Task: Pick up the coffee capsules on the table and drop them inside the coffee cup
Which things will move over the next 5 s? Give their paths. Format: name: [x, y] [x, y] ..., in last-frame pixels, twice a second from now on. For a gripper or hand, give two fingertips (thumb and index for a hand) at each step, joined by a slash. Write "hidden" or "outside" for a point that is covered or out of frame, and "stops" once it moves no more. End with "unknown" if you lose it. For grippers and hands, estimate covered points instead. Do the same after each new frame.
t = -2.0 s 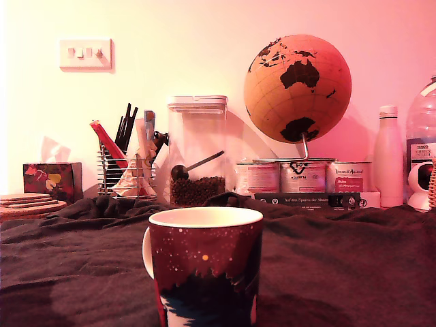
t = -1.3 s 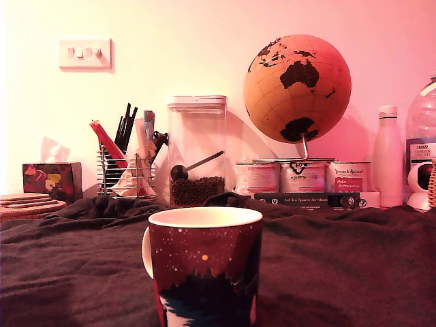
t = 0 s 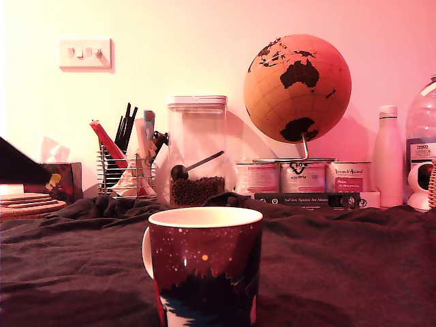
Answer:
gripper: [47, 177]/[47, 176] [46, 191]/[61, 184] [74, 171]/[89, 165] [94, 197]/[110, 194] [117, 213]/[134, 210] [137, 225]/[155, 224] [159, 235]/[178, 238] [167, 239]/[187, 242] [170, 237]/[189, 240] [179, 239]/[188, 241] [181, 242]/[189, 243]

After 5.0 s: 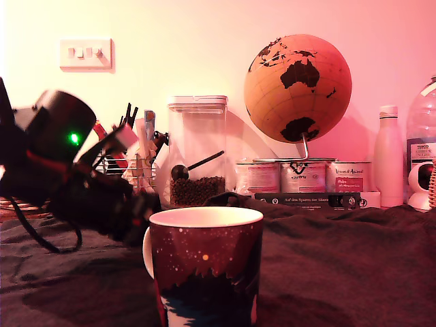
blue coffee capsule: hidden [181, 144] [187, 119] [189, 127] [199, 153] [189, 174] hidden hidden hidden hidden hidden
cream coffee capsule: hidden hidden hidden hidden hidden hidden hidden hidden [379, 299] [277, 243] [280, 245]
human hand: outside outside outside outside outside outside outside outside [408, 290]/[383, 244] [369, 113]/[343, 94] outside
gripper: [181, 242]/[189, 243] [181, 171]/[188, 169] [188, 126]/[194, 121] [191, 137]/[197, 130] [198, 160]/[206, 155] [190, 179]/[197, 175] [184, 187]/[201, 175] [190, 176]/[204, 163] [183, 163]/[183, 163] [174, 160]/[174, 160] [170, 158]/[170, 158]

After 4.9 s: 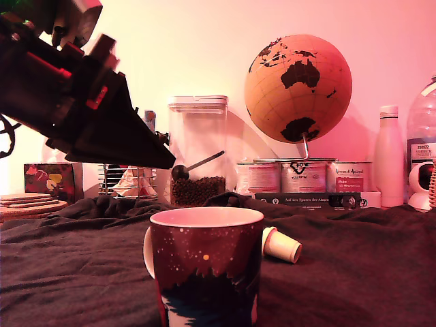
gripper: [170, 162]/[171, 162] [154, 162]/[154, 162] [136, 141]/[138, 139] [148, 177]/[149, 175] [177, 185]/[178, 184] [180, 177]/[182, 177] [195, 186]/[200, 192] [214, 199]/[218, 205] [232, 211]/[235, 217] [255, 215]/[259, 221] [271, 218]/[275, 227]

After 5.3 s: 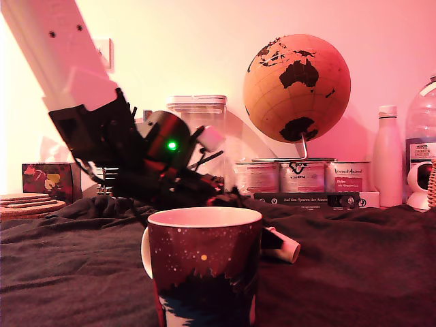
cream coffee capsule: [280, 245] [280, 246] [282, 245] [285, 245] [286, 245] [277, 228] [263, 198] [248, 169] [236, 160] [231, 156] [218, 134]
gripper: [280, 235]/[285, 245] [293, 235]/[299, 245] [285, 249]/[291, 257] [289, 241]/[294, 246] [289, 241]/[294, 246] [283, 238]/[288, 242] [264, 205]/[268, 207] [251, 163]/[254, 160] [235, 161]/[239, 154] [235, 161]/[238, 154] [222, 124]/[226, 116]

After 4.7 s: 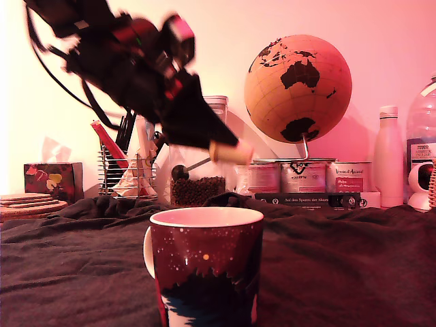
cream coffee capsule: [230, 152] [211, 121] [214, 132] [222, 159] [217, 176] [200, 179] [183, 182] [181, 186] [188, 192] [196, 197] hidden
gripper: [233, 150]/[237, 142] [212, 120]/[218, 111] [208, 118]/[217, 109] [217, 157]/[232, 147] [199, 148]/[214, 138] [176, 173]/[190, 164] [166, 190]/[180, 182] [186, 162]/[200, 154] [206, 169]/[220, 165] [193, 188]/[207, 185] [188, 189]/[212, 184]

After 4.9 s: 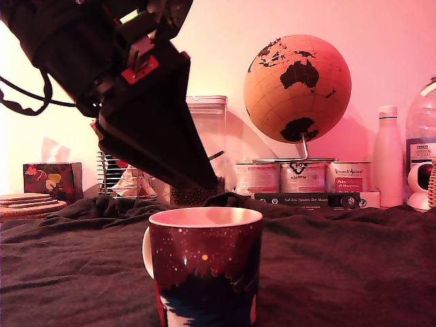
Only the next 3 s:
gripper: [190, 188]/[211, 184] [189, 188]/[211, 185] [207, 169]/[209, 168] [229, 137]/[229, 137] [171, 157]/[171, 157] [87, 149]/[87, 149] [5, 138]/[5, 138]

